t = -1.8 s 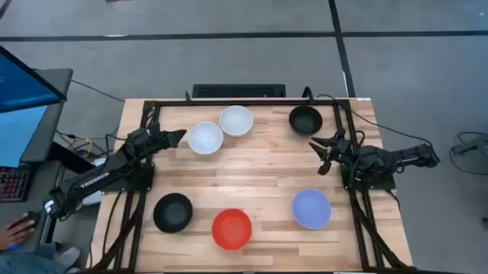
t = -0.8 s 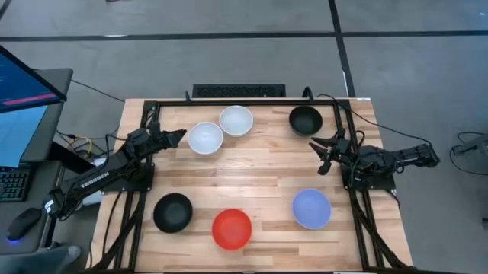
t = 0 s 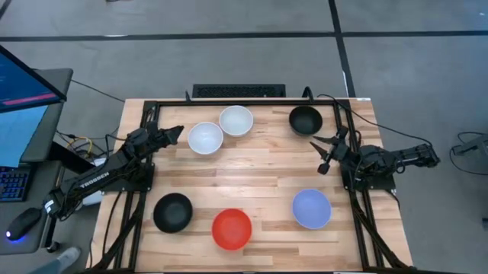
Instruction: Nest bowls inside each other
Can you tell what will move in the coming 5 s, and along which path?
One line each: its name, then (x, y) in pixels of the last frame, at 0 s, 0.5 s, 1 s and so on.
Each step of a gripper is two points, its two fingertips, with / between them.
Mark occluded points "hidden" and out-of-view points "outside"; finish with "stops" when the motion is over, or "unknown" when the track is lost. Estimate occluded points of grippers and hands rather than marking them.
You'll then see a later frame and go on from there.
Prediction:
black bowl: (306, 121) (306, 121) (306, 121) (306, 121) (306, 121) (306, 121) (306, 121) (306, 121) (305, 122) (301, 134) (300, 133)
robot's left gripper: (181, 127)/(184, 127) (183, 124)/(185, 124) (182, 129)/(185, 133) (180, 130)/(184, 135) (179, 136)/(183, 141) (178, 137)/(181, 142) (177, 137)/(181, 142) (177, 135)/(181, 140) stops
robot's right gripper: (309, 142)/(312, 137) (323, 123)/(326, 119) (317, 131)/(321, 130) (301, 135)/(306, 133) (291, 119)/(295, 118) (288, 127)/(297, 124) (285, 132)/(295, 128) (287, 131)/(297, 127) (289, 132)/(299, 127) (286, 150)/(294, 144) (285, 146)/(291, 141)

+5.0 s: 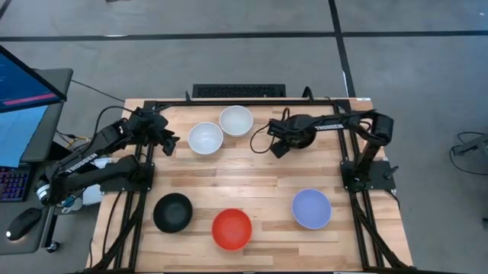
black bowl: (300, 133) (302, 128) (297, 132) (283, 144) (269, 163) (260, 173) (257, 175) stops
robot's right gripper: (285, 146)/(291, 141) (288, 141)/(293, 137) (287, 141)/(287, 141) (265, 151)/(266, 151) (246, 181)/(247, 180) (241, 186)/(249, 180) (237, 158)/(246, 153) (245, 127)/(255, 123) (247, 127)/(257, 124) (248, 127)/(257, 125) (246, 126)/(252, 125)

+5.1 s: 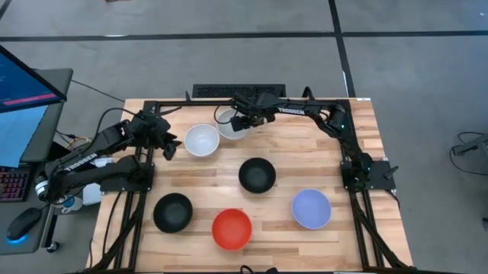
pale gray bowl: (234, 124) (236, 127) (239, 129) (248, 150) (254, 167) (257, 175) (258, 177) (258, 175) stops
robot's right gripper: (246, 126)/(252, 125) (249, 125)/(250, 125) (253, 125)/(253, 125) (260, 139)/(260, 138) (268, 157)/(269, 156) (268, 166)/(269, 166) (268, 166)/(272, 165) (270, 165)/(273, 163) (268, 163)/(269, 163) (267, 168)/(271, 166) (264, 161)/(273, 156)

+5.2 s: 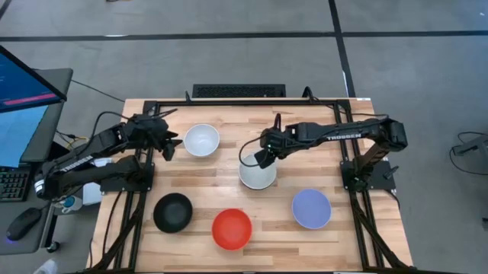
white bowl: (201, 140) (201, 140) (201, 140) (201, 140) (201, 140) (201, 140) (201, 140) hidden hidden hidden (253, 157)
robot's left gripper: (179, 135)/(182, 141) (180, 140)/(184, 146) (187, 154)/(190, 161) (196, 140)/(196, 148) (201, 147)/(200, 155) (202, 152)/(201, 159) (208, 150)/(207, 157) (205, 157)/(205, 158) (208, 157)/(208, 157) (235, 157)/(235, 157) (255, 180)/(255, 180)
robot's right gripper: (264, 157)/(273, 153) (242, 133)/(250, 129) (251, 129)/(260, 122) (260, 130)/(269, 123) (260, 130)/(269, 122) (274, 114)/(284, 108) (286, 104)/(297, 99) (292, 106)/(302, 101) (304, 103)/(314, 98) (310, 92)/(321, 88) (323, 88)/(334, 84)

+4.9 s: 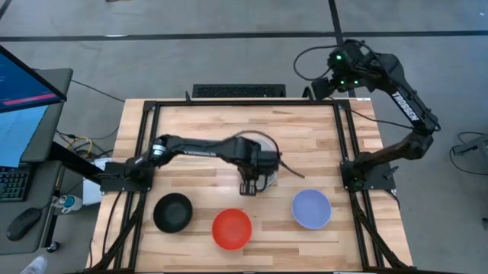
white bowl: (253, 156) (254, 160) stops
robot's left gripper: (254, 175)/(254, 175) (257, 187)/(257, 187) (254, 188)/(254, 188) (258, 182)/(258, 185) (258, 177)/(258, 181) (256, 175)/(256, 179) (260, 171)/(260, 172) (183, 180)/(184, 182) (168, 213)/(170, 223) (168, 234)/(169, 245) (174, 227)/(176, 237)
robot's right gripper: (321, 88)/(331, 84) (328, 89)/(339, 85) (325, 92)/(336, 88) (325, 92)/(336, 87) (325, 92)/(336, 87) (325, 91)/(335, 86) (325, 90)/(335, 85) (327, 90)/(338, 86) (313, 99)/(323, 93) stops

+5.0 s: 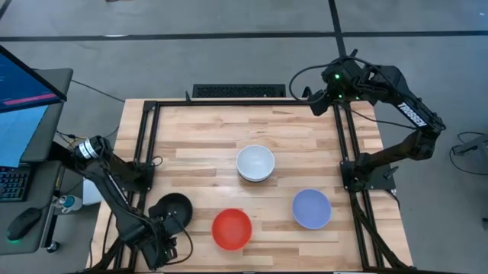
black bowl: (173, 212) (173, 212) (173, 212) (171, 208) (178, 194) (210, 160) (237, 150) (253, 156) (254, 157) (255, 161) (255, 161)
robot's left gripper: (174, 227)/(176, 237) (175, 223)/(178, 232) (176, 223)/(179, 231) (178, 225)/(178, 225) (183, 216)/(183, 216) (210, 174)/(210, 174) (247, 170)/(247, 170) (252, 177)/(252, 177) (254, 176)/(254, 176) (258, 174)/(257, 179) (258, 169)/(258, 180)

